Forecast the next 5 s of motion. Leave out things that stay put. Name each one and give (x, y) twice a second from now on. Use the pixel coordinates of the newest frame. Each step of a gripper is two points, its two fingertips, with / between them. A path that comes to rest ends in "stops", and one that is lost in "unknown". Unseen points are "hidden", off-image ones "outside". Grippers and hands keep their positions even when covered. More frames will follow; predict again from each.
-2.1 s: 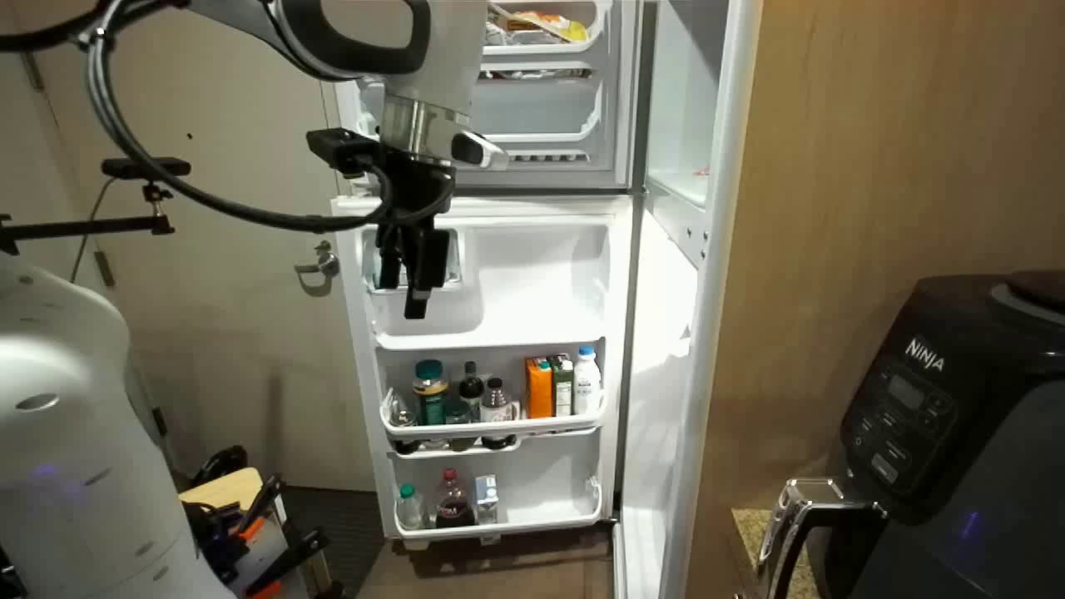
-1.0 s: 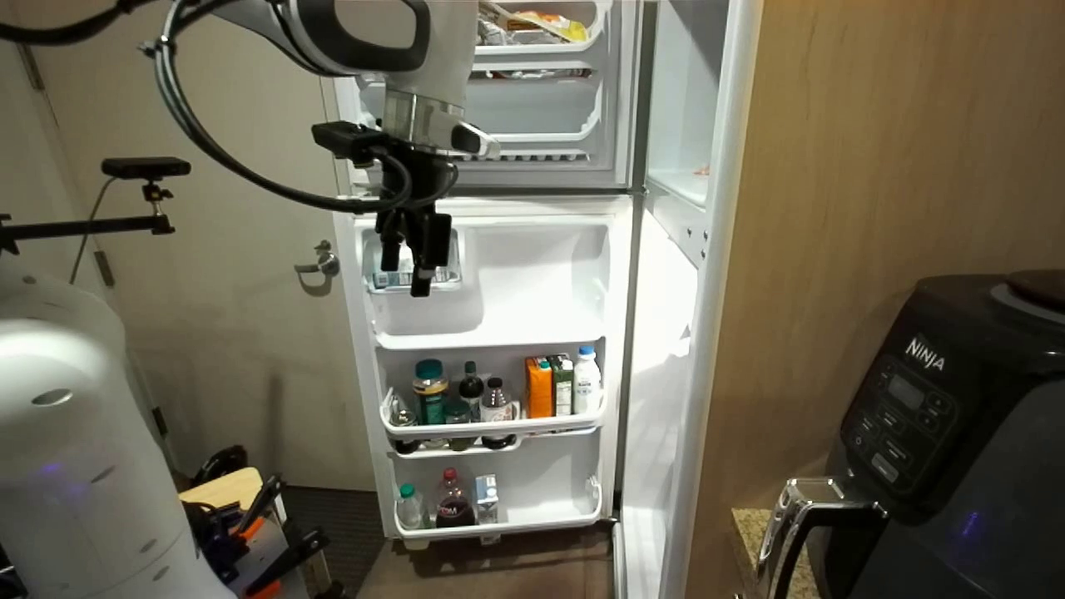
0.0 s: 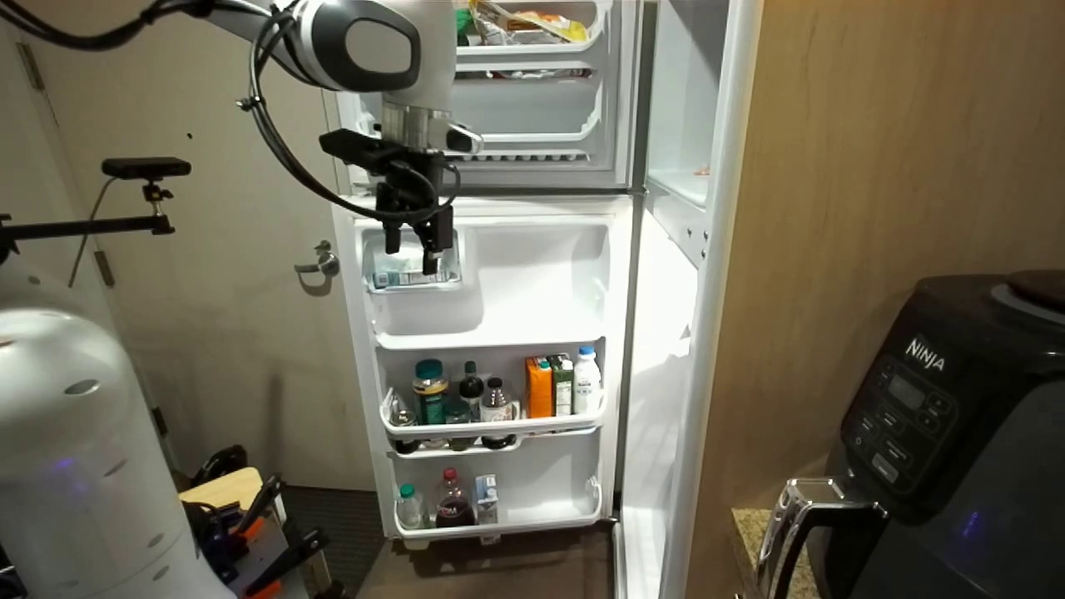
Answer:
gripper: (429, 274)/(395, 256) (440, 259)/(403, 245) (448, 240)/(409, 229) (440, 216)/(402, 205) (440, 216)/(402, 204) (440, 216)/(402, 204) (446, 206)/(407, 195) (461, 187)/(422, 177) (478, 156)/(440, 148) (484, 123)/(445, 116) (484, 108)/(446, 101)

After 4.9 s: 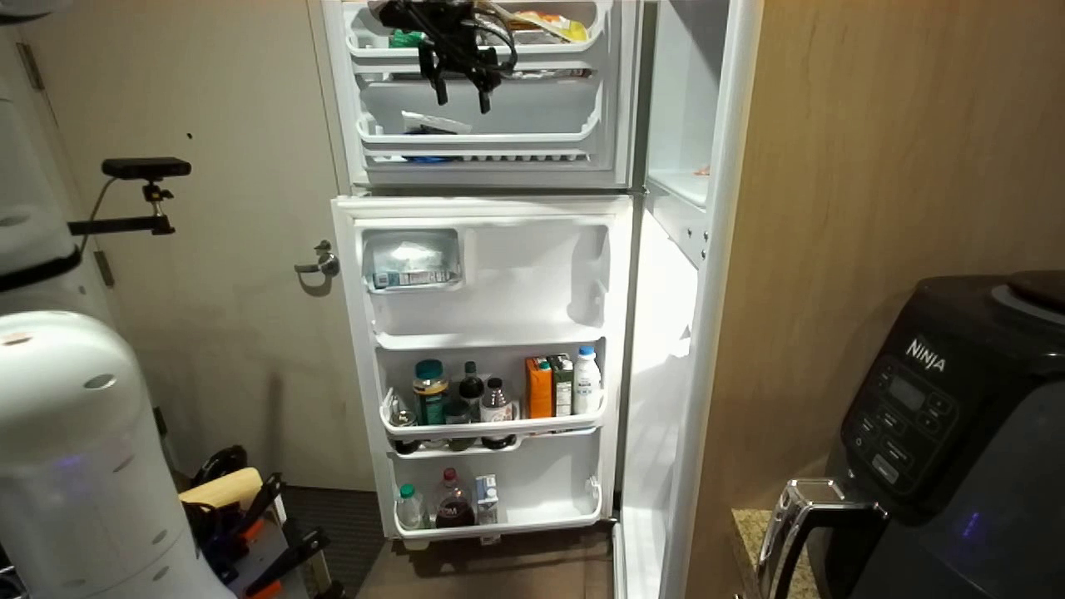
gripper: (484, 112)/(445, 105) (483, 97)/(444, 89) (482, 86)/(446, 78) (481, 81)/(448, 71) (480, 81)/(453, 68) (474, 71)/(446, 58) (472, 46)/(444, 33) (474, 47)/(447, 33) (468, 51)/(446, 34) stops

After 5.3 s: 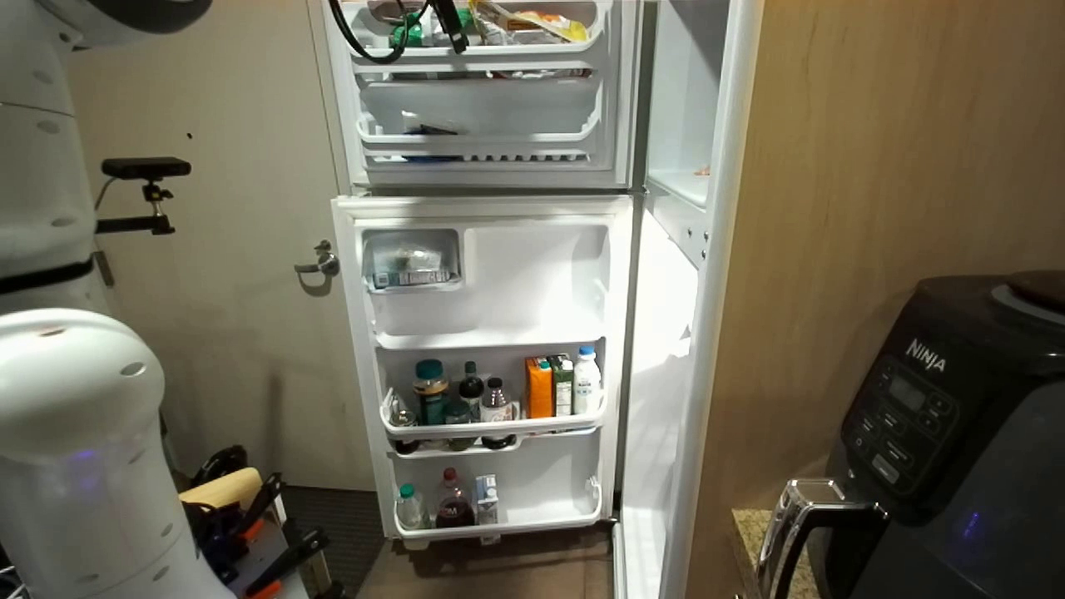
gripper: (461, 52)/(451, 33) (474, 55)/(465, 37) (476, 54)/(466, 36) (476, 54)/(467, 35) (480, 56)/(471, 37) (483, 49)/(471, 29) (479, 53)/(467, 33) (481, 59)/(469, 38) (484, 62)/(472, 41) (487, 67)/(476, 50) (483, 59)/(478, 51)

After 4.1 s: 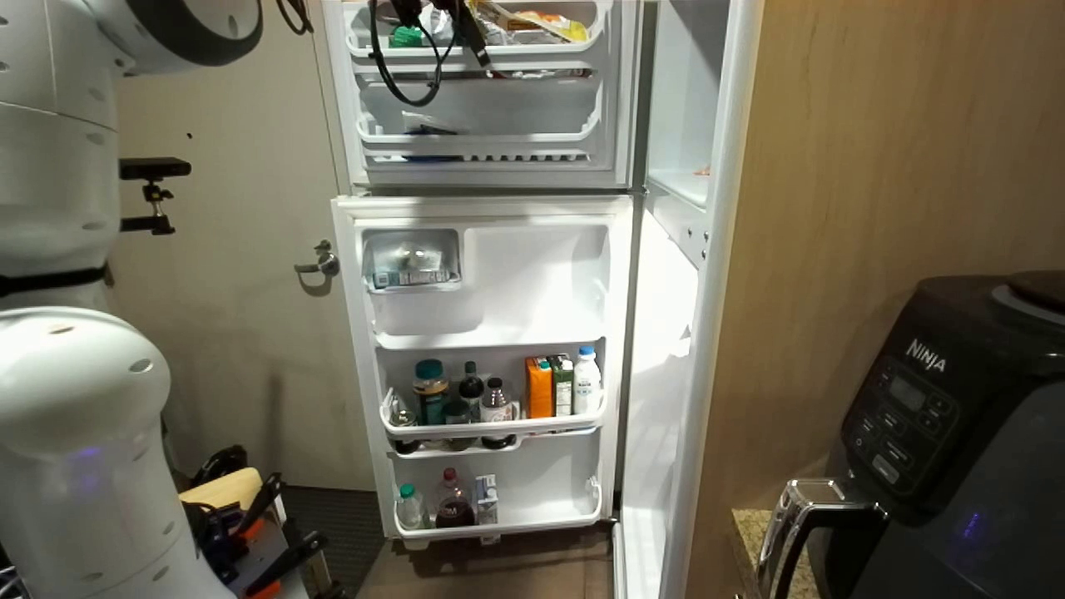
gripper: (485, 64)/(473, 43) (486, 66)/(477, 51) (482, 58)/(478, 51) (485, 65)/(477, 52) (487, 69)/(478, 56) (485, 64)/(480, 57) (489, 63)/(486, 58) (499, 59)/(495, 54) (490, 45)/(478, 35) (480, 12)/(460, 0) (476, 5)/outside

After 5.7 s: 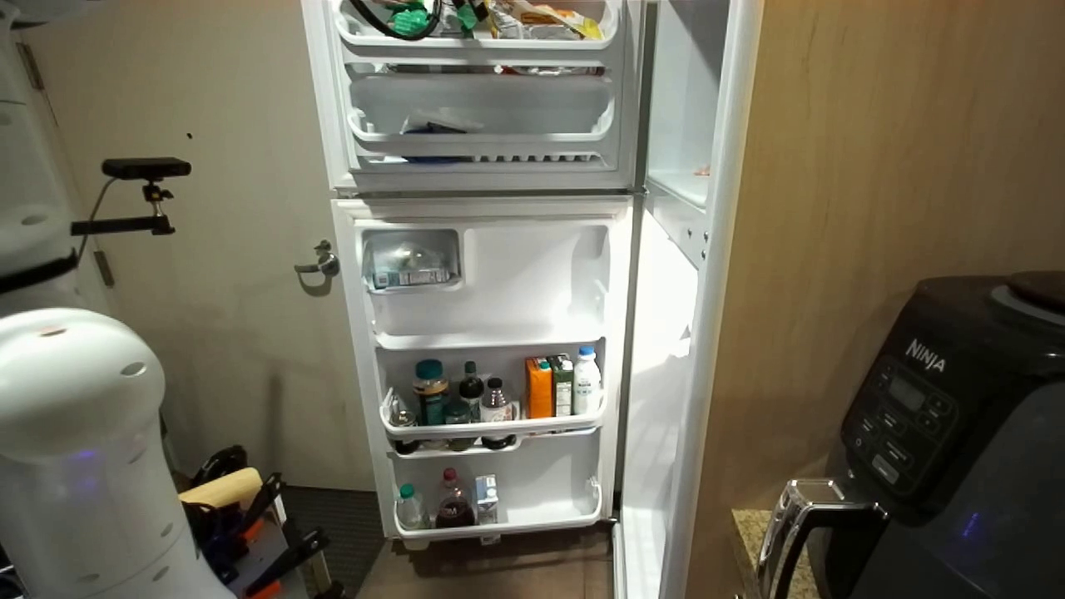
gripper: (483, 18)/(462, 7) (491, 21)/(471, 10) (499, 31)/(479, 20) (502, 33)/(482, 22) (503, 39)/(482, 26) (503, 44)/(483, 31) (505, 49)/(485, 37) stops

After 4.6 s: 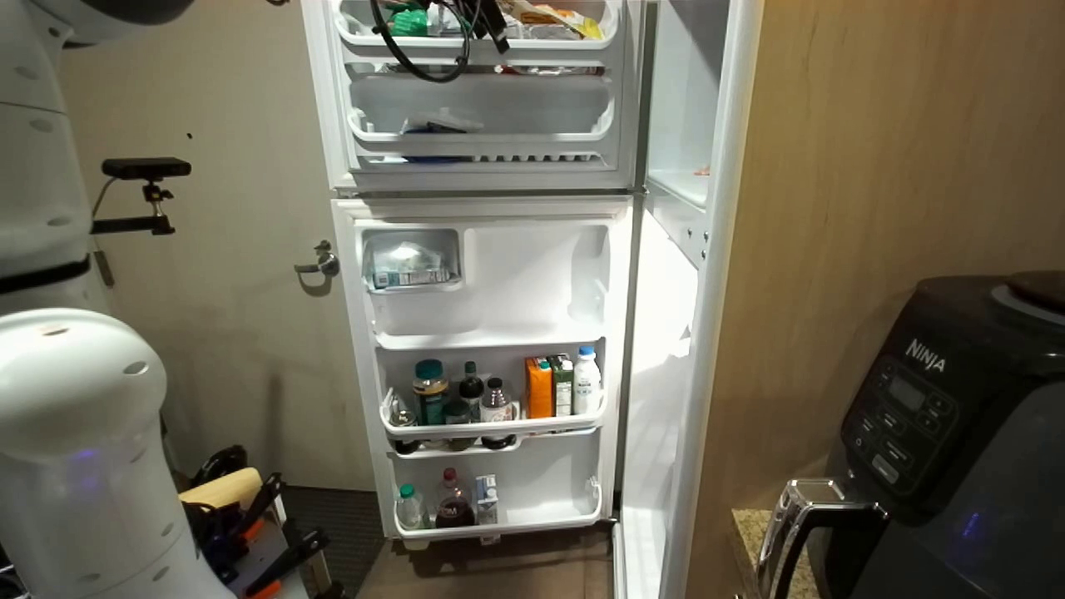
gripper: (504, 50)/(484, 38) (504, 54)/(484, 41) (505, 59)/(485, 46) (509, 58)/(489, 45) (514, 55)/(494, 42) (518, 53)/(498, 41) (520, 56)/(501, 39) (520, 52)/(499, 33) (525, 49)/(502, 31) (520, 43)/(495, 26) (509, 38)/(482, 22)

